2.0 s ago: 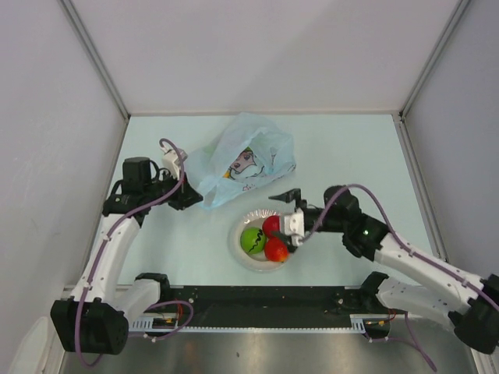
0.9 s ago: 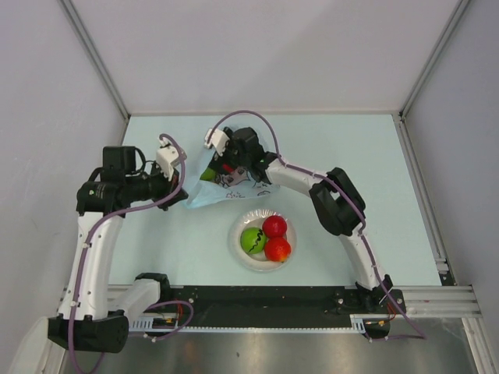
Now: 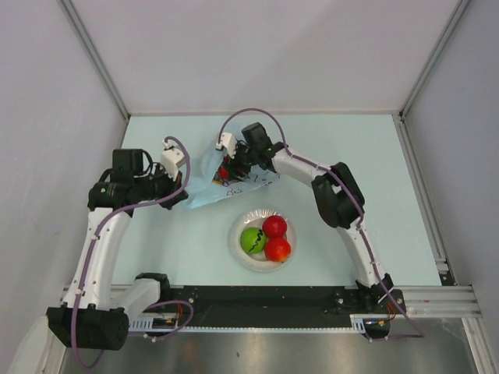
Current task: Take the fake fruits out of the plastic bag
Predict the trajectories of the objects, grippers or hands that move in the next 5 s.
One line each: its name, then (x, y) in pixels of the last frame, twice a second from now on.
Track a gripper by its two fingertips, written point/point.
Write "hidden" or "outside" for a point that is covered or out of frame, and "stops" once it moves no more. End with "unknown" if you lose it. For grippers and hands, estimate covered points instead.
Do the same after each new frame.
red bell pepper: (225, 170) (237, 176) (259, 199) (247, 210) (249, 215) (249, 216) (250, 217) (252, 218) stops
robot's left gripper: (188, 195)/(188, 195) (193, 182)/(193, 182) (196, 178)/(196, 178) (196, 178)/(196, 178) (194, 178)/(194, 178) (195, 177)/(195, 177) (195, 178)/(195, 178) (196, 178)/(196, 178) (196, 179)/(196, 179) (188, 194)/(188, 194) (181, 191)/(181, 191)
robot's right gripper: (229, 176)/(234, 161) (243, 187)/(248, 170) (263, 211)/(267, 194) (252, 218)/(252, 201) (255, 224)/(254, 208) (255, 227)/(254, 206) (257, 227)/(256, 205) (250, 204)/(252, 187) (243, 204)/(247, 188) (222, 170)/(230, 159) (204, 193)/(217, 177)

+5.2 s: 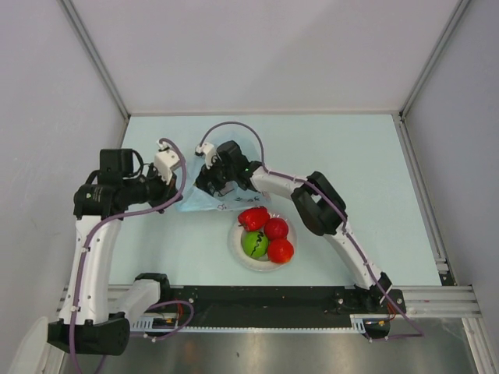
yellow mango: hidden hidden (222, 184) (235, 206) (242, 228) (251, 230) (256, 209) (247, 197) (238, 185) (229, 185) (214, 190)
robot's left gripper: (182, 196)/(182, 196) (182, 197)/(182, 197) (184, 192)/(184, 192) (194, 180)/(194, 180) (194, 177)/(194, 177) (189, 184)/(189, 184) (182, 190)/(182, 190) (148, 186)/(177, 189) (187, 194)/(201, 194) (202, 191)/(207, 183) (208, 188)/(211, 180)
robot's right gripper: (195, 196)/(207, 180) (196, 194)/(204, 184) (225, 180)/(231, 167) (245, 224)/(246, 208) (261, 255)/(259, 236) (258, 230)/(267, 215) (258, 234)/(266, 218) (240, 245)/(252, 233) (239, 197)/(254, 187) (228, 197)/(242, 186) (211, 200)/(224, 188)

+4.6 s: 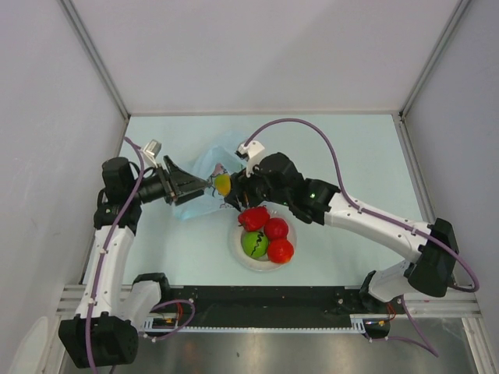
light blue plastic bag: (216, 177) (217, 177) (222, 174) (227, 174) (224, 175) (222, 176) stops
yellow mango: (226, 185) (210, 191) (225, 224) (232, 248) (231, 235) (230, 240) (237, 239) (239, 237) stops
red-orange tomato-like fruit: (280, 251) (280, 251) (280, 251) (280, 251) (281, 251) (281, 251) (288, 253) (311, 274) (319, 263) (317, 249) (314, 247)
small striped watermelon: (255, 244) (255, 244) (255, 244) (255, 244) (256, 244) (256, 245) (263, 246) stops
robot's left gripper: (204, 191)/(208, 183) (209, 187)/(211, 180) (213, 200)/(215, 199) (224, 242)/(228, 242) (230, 222)/(234, 225) (228, 230)/(231, 233) (236, 226)/(239, 228) (233, 224)/(242, 229) (230, 203)/(242, 212) (231, 182)/(242, 194) (218, 174)/(231, 187)
robot's right gripper: (226, 198)/(240, 187) (210, 202)/(223, 190) (247, 187)/(265, 172) (284, 169)/(305, 158) (294, 165)/(317, 156) (301, 162)/(323, 156) (304, 162)/(326, 157) (305, 163)/(327, 157) (313, 241)/(321, 215) (325, 271)/(323, 244) (313, 255)/(318, 230)

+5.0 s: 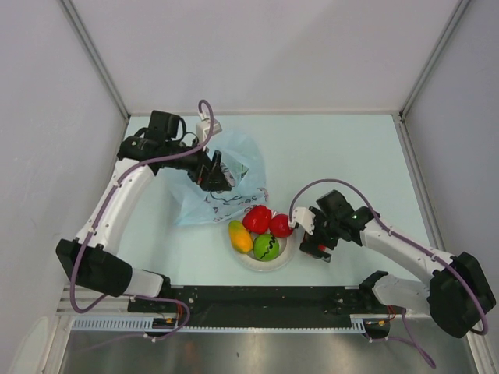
light blue plastic bag: (221, 179) (221, 179) (221, 179) (221, 179) (223, 179) (224, 179) (220, 175) (216, 171) (211, 173) stops
red-orange tomato-like fruit: (315, 246) (304, 250) (295, 252) (290, 251) stops
robot's left gripper: (219, 174)/(231, 187) (213, 175)/(226, 187) (209, 175)/(223, 186) (206, 179)/(220, 189) (203, 181)/(218, 192) (179, 193)/(197, 210) (187, 201)/(187, 201) (182, 187)/(182, 187) (182, 189)/(182, 189) (170, 199)/(170, 199) (165, 186)/(165, 186)
robot's right gripper: (314, 256)/(319, 231) (311, 254)/(314, 233) (295, 261)/(295, 238) (290, 264)/(289, 237) (293, 265)/(294, 235) (268, 214)/(279, 189) (213, 180)/(222, 170) (211, 157)/(230, 150) (187, 177)/(205, 170) (211, 168)/(213, 167) (208, 181)/(213, 177)

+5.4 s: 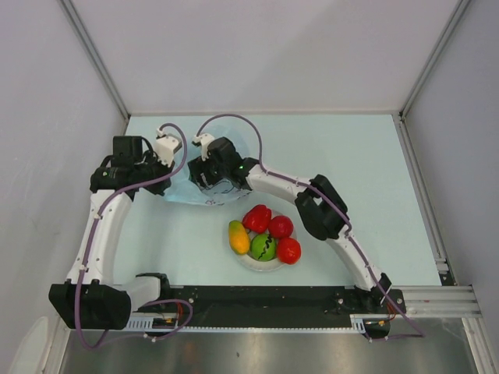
light green fruit: hidden hidden hidden (220, 192) (245, 217) (252, 227) stops
red-orange tomato-like fruit: (288, 251) (288, 251) (288, 251) (288, 251) (308, 265) (329, 268) (313, 248) (312, 255) (313, 259) (311, 252) (303, 254)
robot's left gripper: (170, 184)/(170, 184) (174, 196)/(174, 196) (173, 198)/(173, 198) (174, 179)/(174, 179) (178, 175)/(178, 175) (179, 176)/(179, 176) (181, 176)/(181, 176) stops
robot's right gripper: (192, 184)/(208, 173) (180, 173)/(199, 163) (182, 174)/(194, 166) (215, 191)/(223, 175) (253, 232)/(253, 214) (257, 236)/(255, 218) (260, 244)/(257, 217) (278, 226)/(280, 197) (317, 260)/(317, 235) (313, 260)/(313, 242) (306, 266)/(301, 245)

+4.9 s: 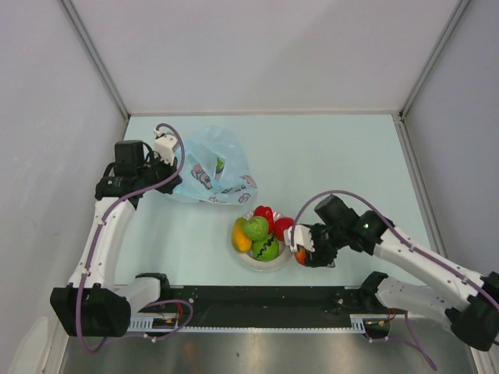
red-orange tomato-like fruit: (306, 254) (290, 252) stops
robot's right gripper: (311, 264)/(307, 244) (296, 265)/(291, 245) (294, 264)/(288, 245) (294, 266)/(287, 241) (294, 264)/(288, 238) (297, 265)/(291, 239) (299, 268)/(291, 242) (297, 262)/(291, 235) (296, 264)/(289, 237) (300, 266)/(294, 237) (254, 193)/(259, 169)

